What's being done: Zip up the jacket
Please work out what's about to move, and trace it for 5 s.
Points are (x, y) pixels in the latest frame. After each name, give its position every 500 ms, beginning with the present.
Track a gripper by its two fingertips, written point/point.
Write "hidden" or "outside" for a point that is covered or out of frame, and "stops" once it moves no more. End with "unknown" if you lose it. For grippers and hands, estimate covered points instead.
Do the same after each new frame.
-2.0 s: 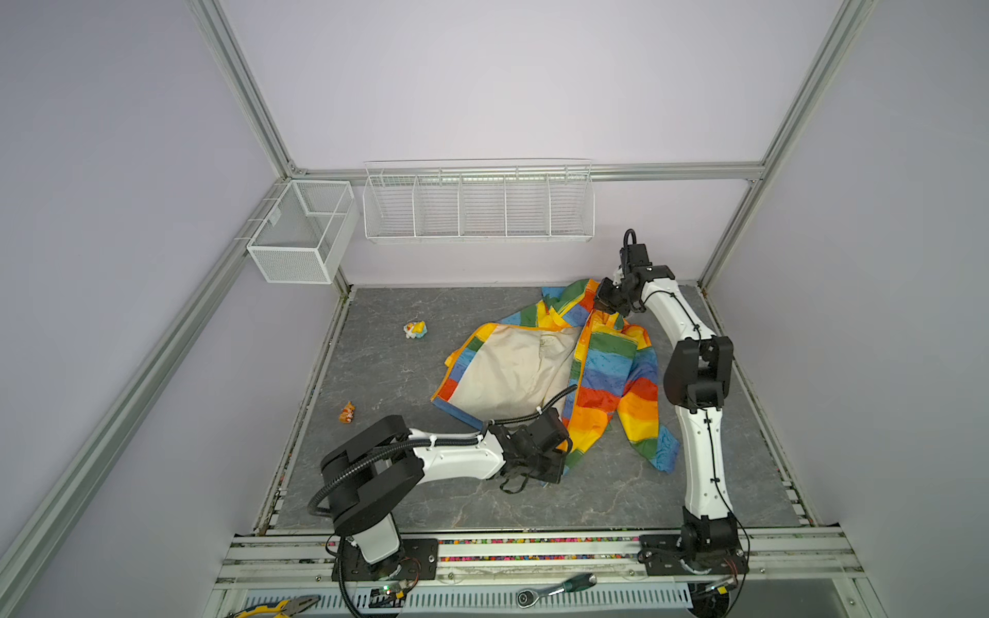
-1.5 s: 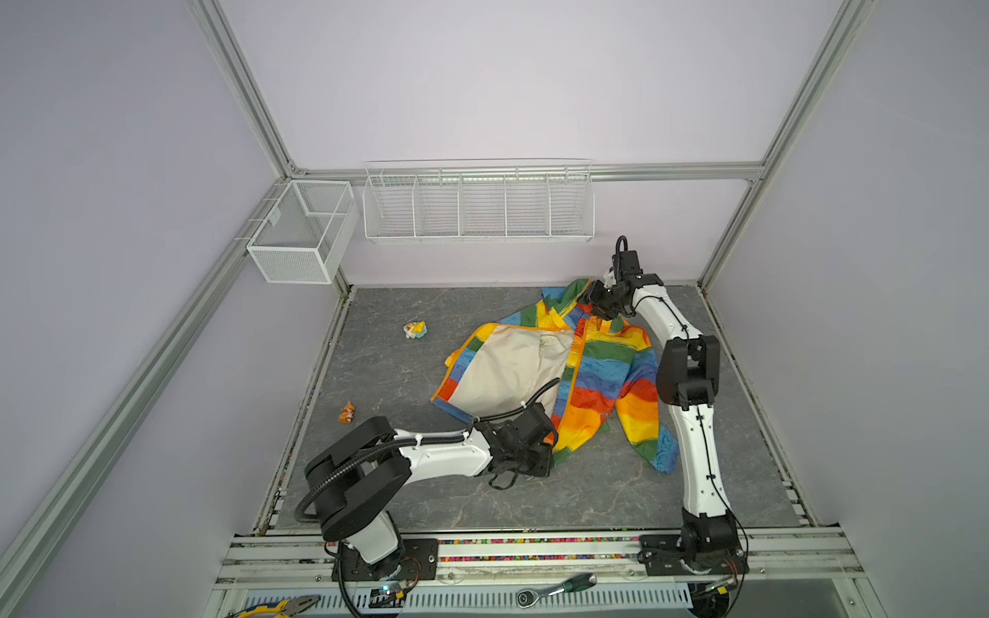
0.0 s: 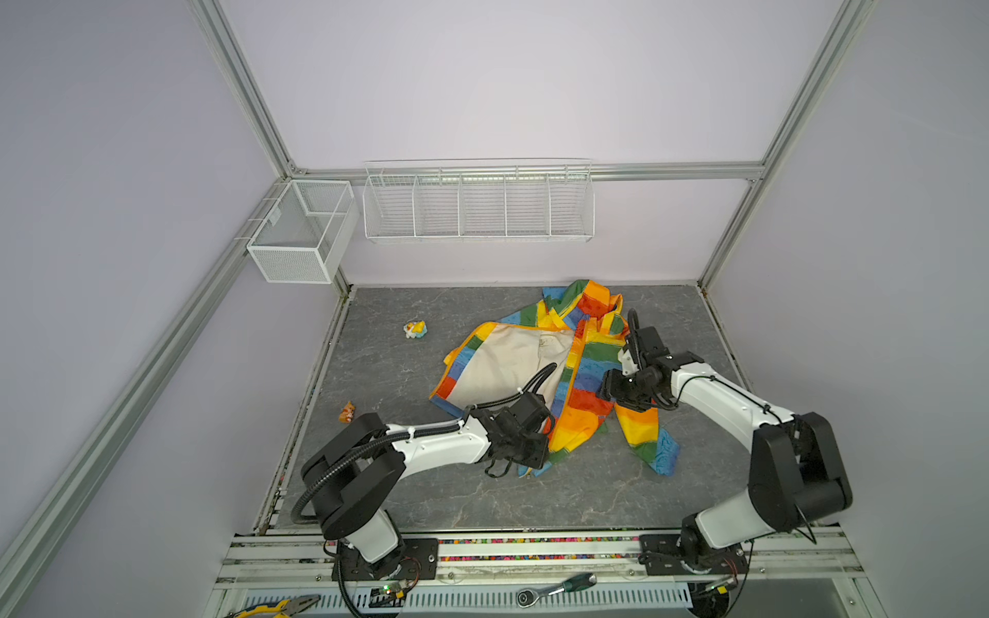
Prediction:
robot's left gripper: (536, 454)/(548, 457) (572, 447)/(573, 447) (556, 447)/(557, 447) (537, 440)/(538, 440) (510, 437)/(523, 438) (535, 446)/(545, 448) (543, 462)/(549, 463) (549, 461)/(554, 462) stops
robot's right gripper: (597, 395)/(618, 402) (603, 396)/(625, 404) (604, 394)/(625, 401) (594, 393)/(616, 399) (587, 395)/(609, 399) (577, 359)/(594, 363) (578, 333)/(593, 337) (580, 324)/(596, 327) (588, 328)/(594, 329) (594, 317)/(595, 318) (607, 301)/(609, 302)

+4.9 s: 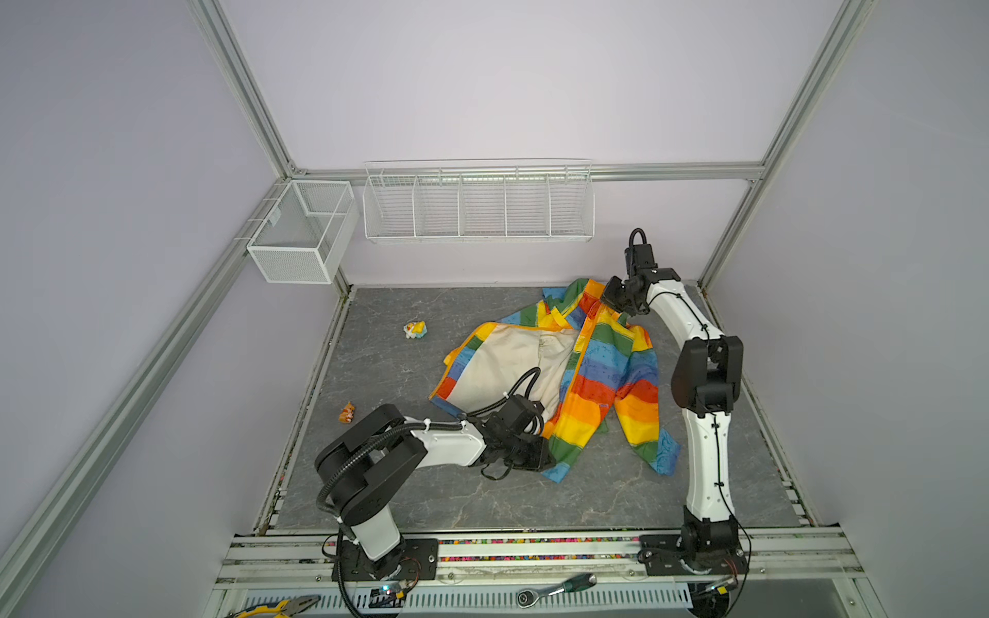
robot's left gripper: (550, 465)/(554, 465) (545, 464)/(555, 465) (526, 440)/(543, 442) (414, 412)/(437, 398) (404, 414)/(423, 397) (417, 406)/(433, 390) (442, 389)/(456, 378) (455, 385)/(465, 378) (464, 385)/(466, 384) (503, 369)/(504, 369) (558, 402)/(559, 402)
robot's right gripper: (607, 302)/(608, 303) (603, 300)/(611, 306) (606, 300)/(624, 311) (570, 394)/(590, 397) (569, 410)/(589, 412) (590, 410)/(610, 414) (588, 404)/(609, 409) (588, 401)/(609, 406) (588, 400)/(609, 405) (588, 399)/(609, 404) (595, 395)/(615, 403)

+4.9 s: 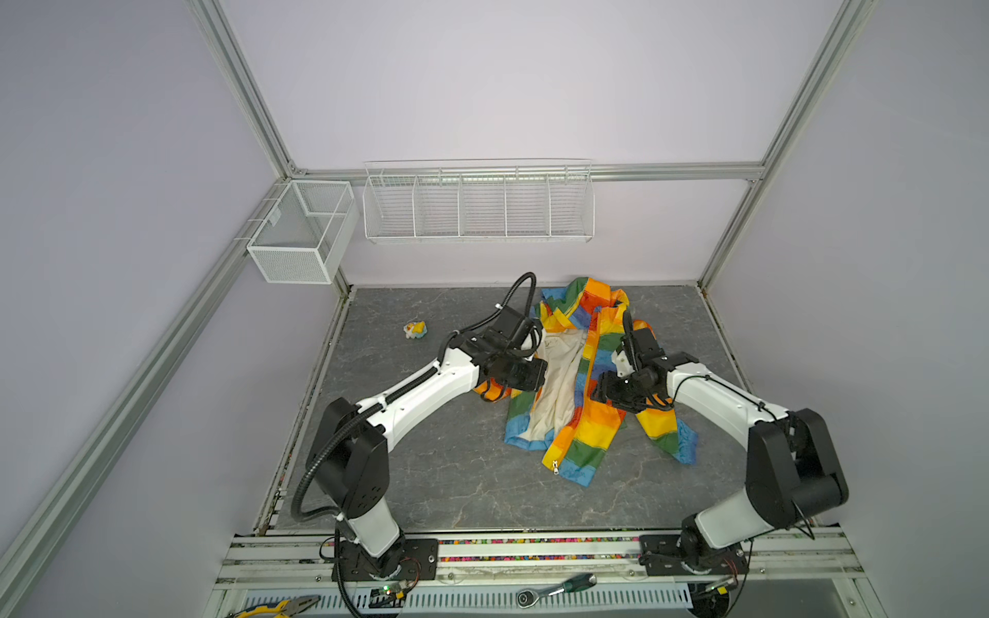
robot's left gripper: (543, 382)/(544, 383) (554, 442)/(555, 443) (529, 443)/(530, 443) (521, 432)/(535, 434) (532, 438)/(538, 438) (526, 448)/(527, 447) (524, 445)/(525, 445) (518, 441)/(519, 441) stops
robot's right gripper: (592, 397)/(612, 404) (598, 382)/(616, 391) (575, 346)/(589, 355) (560, 334)/(571, 343) (557, 330)/(565, 339) (561, 320)/(563, 323) (572, 302)/(573, 303) (587, 297)/(589, 298) (580, 307)/(592, 313) (584, 306)/(601, 315) (588, 291)/(599, 300)

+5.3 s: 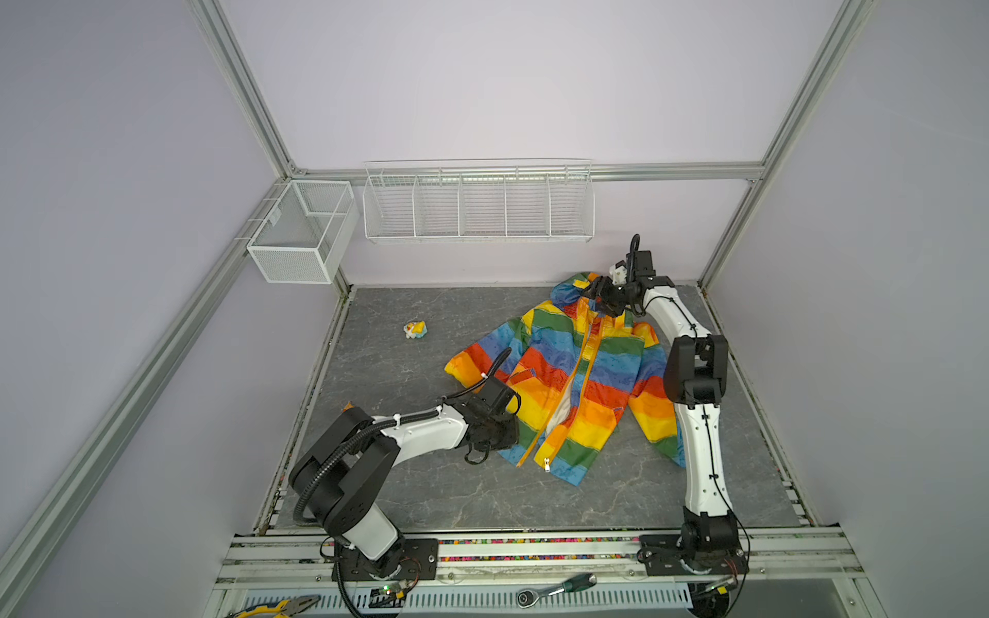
robot's left gripper: (512, 440)/(514, 440) (510, 440)/(512, 440) (502, 435)/(504, 435) (506, 437)/(508, 436) (505, 440)/(508, 440) (505, 443)/(507, 442) (504, 444)/(506, 444) (506, 443)/(508, 443) (507, 443)/(509, 442) (499, 426)/(514, 425) (528, 431)/(545, 432)
robot's right gripper: (582, 293)/(595, 305) (598, 296)/(613, 309) (593, 306)/(603, 315) (583, 313)/(593, 323) (576, 311)/(582, 320) (577, 312)/(579, 315) (583, 311)/(583, 311) (600, 304)/(601, 305) (606, 311)/(608, 314) (615, 312)/(627, 322) (627, 364)/(644, 374)

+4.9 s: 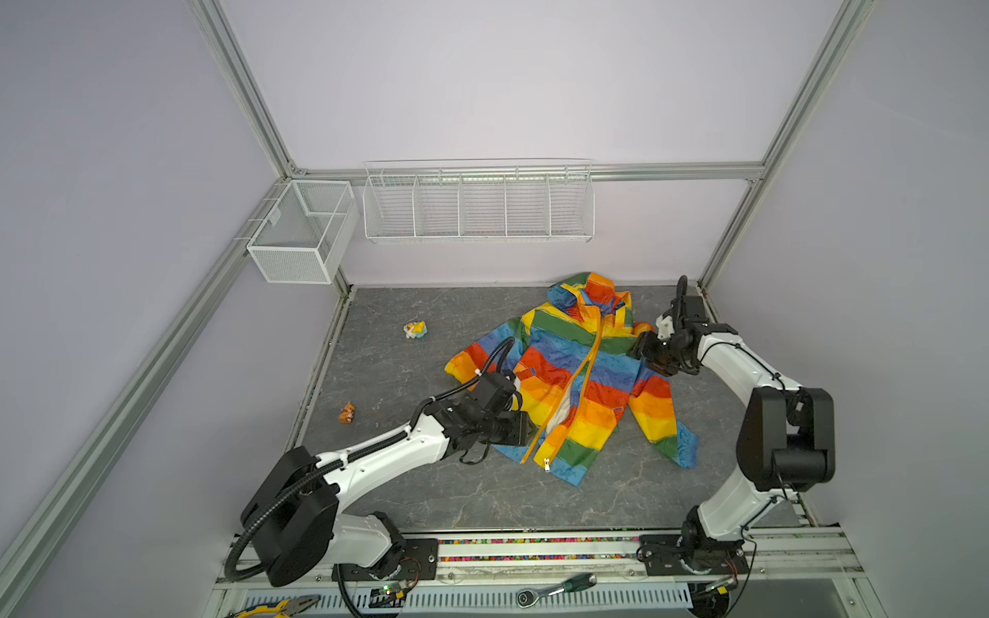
robot's left gripper: (518, 429)/(535, 431) (556, 423)/(572, 426) (568, 411)/(583, 413) (583, 400)/(591, 401) (576, 397)/(582, 398) (546, 389)/(553, 390) (509, 406)/(524, 406) (470, 398)/(503, 396) (461, 409)/(490, 407) (515, 439)/(534, 439) (517, 460)/(532, 455)
robot's right gripper: (627, 355)/(645, 365) (624, 377)/(635, 384) (633, 372)/(638, 374) (641, 354)/(653, 361) (604, 396)/(606, 397) (586, 404)/(587, 405) (583, 417)/(584, 417) (591, 381)/(610, 386) (636, 361)/(671, 368) (609, 411)/(639, 417) (572, 432)/(589, 439)

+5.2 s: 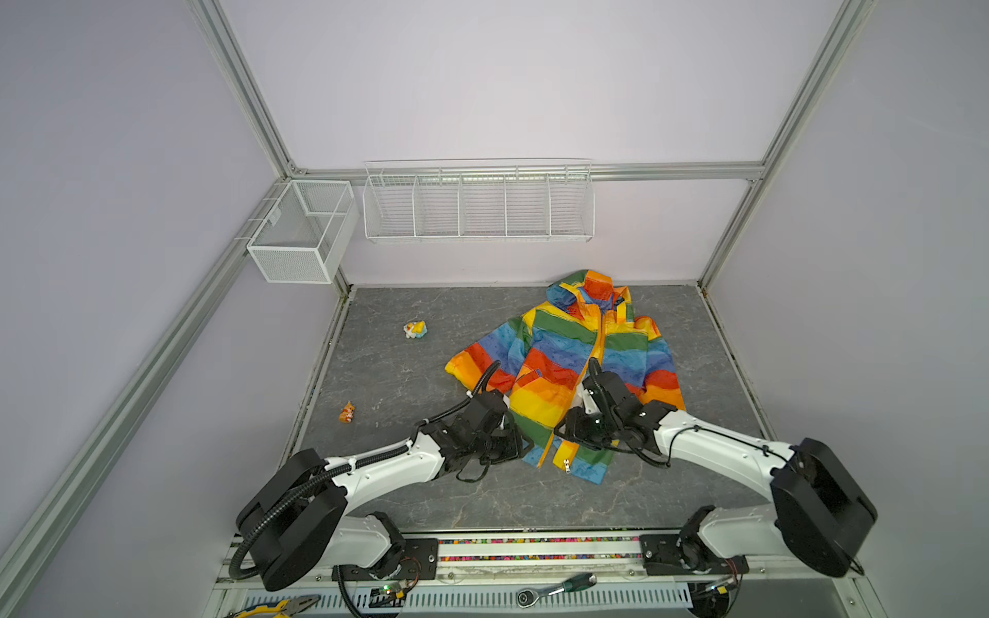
robot's left gripper: (521, 448)/(533, 445) (516, 449)/(520, 447) (513, 454)/(517, 453) (510, 455)/(519, 451) (507, 465)/(523, 452) (521, 453)/(533, 437) (528, 443)/(535, 430) (532, 435)/(536, 426) (534, 433)/(534, 432) (535, 431)/(536, 431) (533, 440)/(541, 433)
robot's right gripper: (554, 431)/(568, 436) (544, 436)/(556, 441) (537, 444)/(547, 448) (537, 449)/(541, 451) (535, 444)/(536, 445) (529, 434)/(530, 435) (534, 434)/(535, 435) (540, 434)/(541, 435) (539, 426)/(547, 436) (533, 420)/(538, 427) (537, 424)/(537, 425)

